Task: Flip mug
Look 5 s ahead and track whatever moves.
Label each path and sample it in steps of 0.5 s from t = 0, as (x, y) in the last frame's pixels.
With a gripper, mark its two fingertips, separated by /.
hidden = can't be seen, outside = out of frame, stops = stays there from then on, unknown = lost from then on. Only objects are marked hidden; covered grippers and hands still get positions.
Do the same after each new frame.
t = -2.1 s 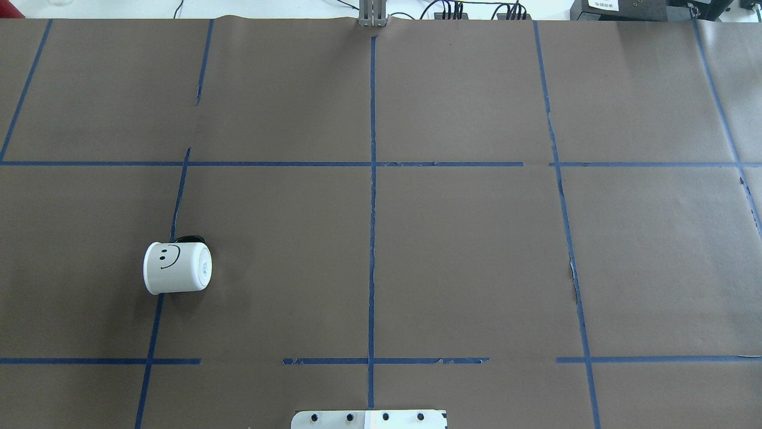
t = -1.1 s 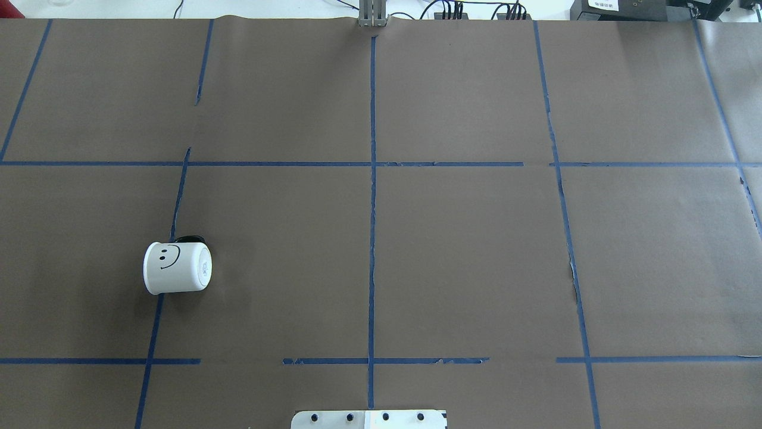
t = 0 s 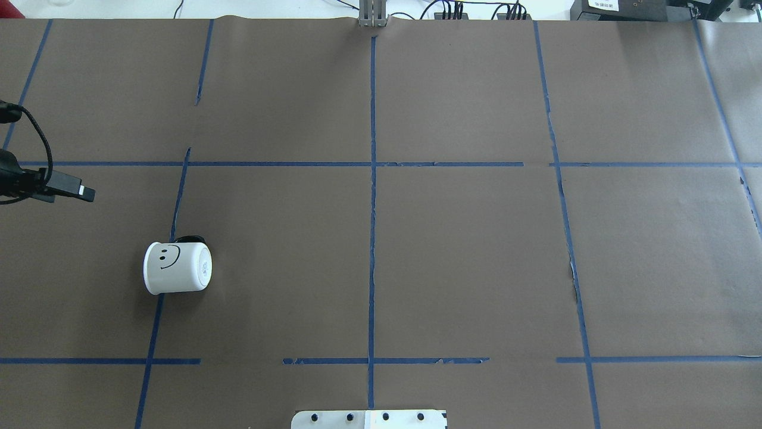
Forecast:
white smiley mug: (177, 267) (177, 267) (177, 267) (177, 267) (177, 267) (178, 267) (178, 267) (179, 267) (210, 262) (228, 256) (275, 236)
robot's left gripper: (47, 196)/(85, 196) (92, 236)/(125, 225) (125, 252)/(147, 235) (132, 259)/(146, 244) (156, 259)/(168, 245) (169, 262)/(179, 250) (175, 261)/(183, 250) (181, 260)/(189, 250) (214, 255)/(215, 254) (248, 244)/(248, 243) (296, 223)/(297, 222)

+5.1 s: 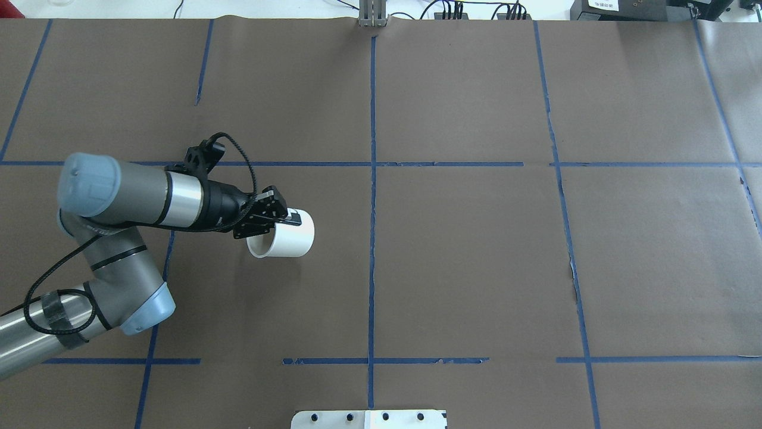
white smiley mug: (281, 234) (307, 220) (341, 223) (360, 231) (364, 241) stops
robot's left gripper: (301, 220)/(303, 219) (343, 202)/(344, 201) (373, 211)/(375, 210) (382, 235)/(384, 234) (381, 244)/(389, 241) (366, 231)/(404, 218) (303, 205)/(352, 191) (184, 155)/(235, 155) (20, 123)/(73, 140) outside outside

